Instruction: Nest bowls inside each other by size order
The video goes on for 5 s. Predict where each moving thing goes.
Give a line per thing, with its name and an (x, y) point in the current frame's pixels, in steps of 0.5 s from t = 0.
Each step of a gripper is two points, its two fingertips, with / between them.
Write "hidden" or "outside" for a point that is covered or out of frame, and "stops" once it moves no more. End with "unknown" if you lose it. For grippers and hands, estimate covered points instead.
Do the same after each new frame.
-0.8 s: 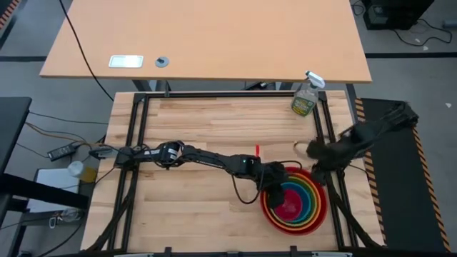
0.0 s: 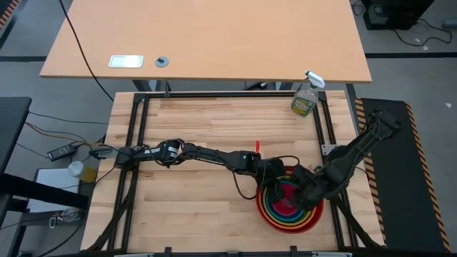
robot's left gripper: (281, 188)/(281, 189) (280, 188)/(281, 189) (279, 185)/(282, 191) (272, 175)/(273, 181) (271, 171)/(271, 178) (274, 173)/(274, 178) (265, 173)/(264, 175) (255, 159)/(255, 160) (241, 154)/(241, 155) (211, 144)/(212, 144) (194, 144)/(194, 144)
robot's right gripper: (297, 195)/(303, 189) (296, 195)/(299, 193) (298, 196)/(299, 194) (291, 196)/(291, 195) (288, 194)/(289, 192) (290, 194)/(292, 191) (295, 193)/(298, 187) (299, 173)/(299, 166) (305, 146)/(305, 141) (303, 142)/(302, 138) (299, 143)/(299, 141)

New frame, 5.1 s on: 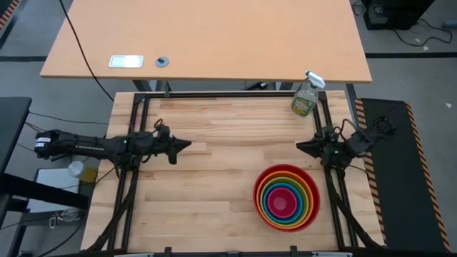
robot's left gripper: (192, 143)/(192, 143) (186, 139)/(186, 139) (184, 140)/(184, 140) stops
robot's right gripper: (297, 146)/(296, 144) (289, 143)/(289, 142) (292, 128)/(291, 127) (289, 125)/(289, 124) (285, 130)/(286, 129) stops

